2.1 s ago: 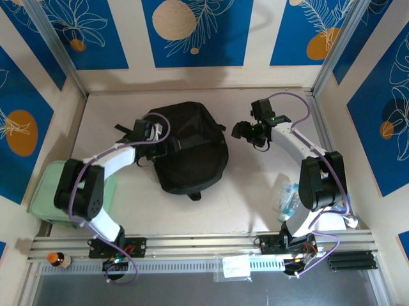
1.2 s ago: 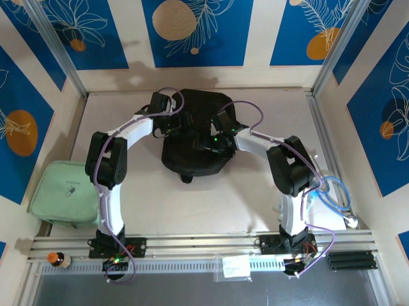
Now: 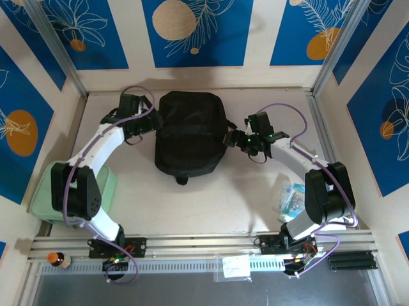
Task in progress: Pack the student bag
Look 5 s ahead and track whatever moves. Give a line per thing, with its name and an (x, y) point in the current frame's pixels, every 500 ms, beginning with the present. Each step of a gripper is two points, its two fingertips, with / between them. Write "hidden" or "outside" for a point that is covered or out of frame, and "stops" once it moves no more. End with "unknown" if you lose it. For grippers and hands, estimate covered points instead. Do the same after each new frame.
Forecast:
black backpack: (191, 134) (191, 134) (186, 133) (173, 131) (167, 130) (190, 133) (212, 135) stops
small clear plastic case: (283, 196) (283, 196) (283, 196) hidden hidden hidden (283, 196) (279, 195) (276, 193) (272, 186) (267, 162)
robot's left gripper: (136, 130)/(157, 123) (121, 141)/(142, 133) (119, 143)/(139, 134) (121, 142)/(141, 132) (124, 145)/(143, 135) (129, 143)/(147, 134) (129, 140)/(148, 132) (128, 142)/(148, 135) (128, 142)/(147, 134) (133, 143)/(152, 137) (180, 141)/(198, 141)
robot's right gripper: (227, 142)/(242, 147) (220, 142)/(235, 146) (215, 141)/(225, 144) (212, 133)/(213, 133) (187, 129)/(187, 129) (221, 137)/(222, 138) (252, 144)/(269, 153) (279, 185)/(295, 198) (274, 186)/(283, 195) (271, 183)/(279, 189) (266, 156)/(274, 161)

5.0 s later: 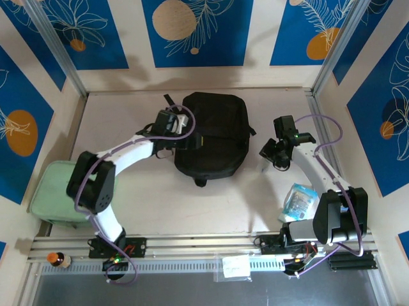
black backpack: (212, 135) (215, 138) (228, 147) stops
small clear plastic case: (267, 162) (251, 144) (239, 133) (233, 130) (228, 125) (224, 120) (223, 116) (223, 117) (232, 124) (235, 130) (232, 138)
robot's left gripper: (180, 141)/(199, 141) (197, 151)/(214, 154) (215, 156)/(231, 157) (224, 140)/(231, 139) (227, 138)/(229, 138) (226, 130)/(226, 129) (225, 126)/(225, 124) (223, 125)/(223, 123) (210, 142)/(215, 135) (208, 140)/(216, 140) (214, 148)/(214, 148)
robot's right gripper: (266, 155)/(273, 161) (251, 136)/(259, 140) (237, 126)/(244, 129) (229, 125)/(235, 128) (226, 119)/(238, 128) (229, 116)/(233, 125) (225, 114)/(226, 118) (220, 115)/(221, 119) (231, 119)/(232, 122) (233, 131)/(234, 134) (228, 139)/(230, 141)

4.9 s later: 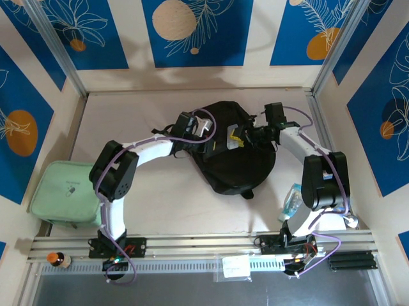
black backpack: (230, 147) (231, 149) (232, 151) (231, 151) (230, 148) (229, 146) (225, 143) (223, 143) stops
small clear plastic case: (233, 136) (229, 145) (234, 155) (236, 159) (235, 154) (235, 150) (231, 144) (227, 146) (228, 145) (227, 145) (224, 144)
robot's left gripper: (213, 146)/(214, 146) (214, 150)/(216, 151) (216, 154)/(218, 155) (209, 143)/(218, 147) (212, 139)/(222, 142) (212, 143)/(220, 144) (212, 148)/(216, 148) (210, 148)/(214, 149) (208, 148)/(213, 149) (207, 148)/(212, 149) (203, 151)/(208, 153)
robot's right gripper: (231, 138)/(232, 141) (225, 146)/(227, 149) (230, 158)/(232, 161) (232, 162)/(234, 165) (234, 161)/(235, 163) (232, 152)/(233, 154) (228, 145)/(229, 147) (222, 144)/(225, 148) (232, 142)/(242, 149) (229, 152)/(232, 155) (222, 140)/(224, 141)

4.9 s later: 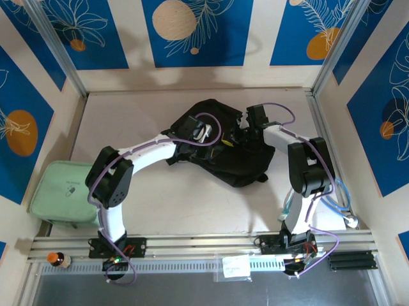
robot's left gripper: (204, 152)/(209, 153) (198, 148)/(204, 149) (190, 151)/(195, 151) (180, 151)/(186, 150) (162, 150)/(170, 147) (159, 151)/(169, 147) (159, 151)/(169, 147) (160, 151)/(169, 147) (169, 151)/(177, 146) (196, 152)/(201, 147) (201, 147)/(201, 147)
robot's right gripper: (223, 140)/(224, 141) (222, 139)/(227, 142) (220, 138)/(223, 139) (214, 141)/(224, 143) (197, 150)/(206, 142) (200, 153)/(205, 147) (204, 149)/(206, 146) (203, 151)/(205, 148) (204, 143)/(204, 143) (208, 140)/(208, 140) (209, 139)/(209, 139)

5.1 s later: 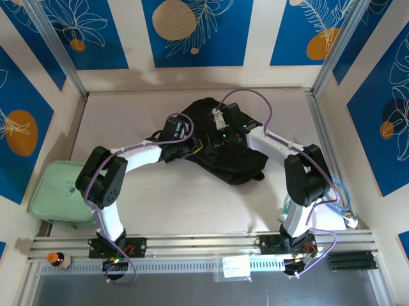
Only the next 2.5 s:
black backpack: (220, 142) (220, 143) (219, 135) stops
robot's left gripper: (200, 147)/(200, 147) (197, 151)/(197, 151) (189, 128)/(196, 126) (140, 128)/(164, 126) (107, 155)/(132, 152) (120, 150)/(143, 152)
robot's right gripper: (212, 138)/(212, 138) (233, 119)/(233, 119) (235, 117)/(243, 119) (261, 117)/(284, 123) (278, 150)/(300, 158) (263, 145)/(285, 147)

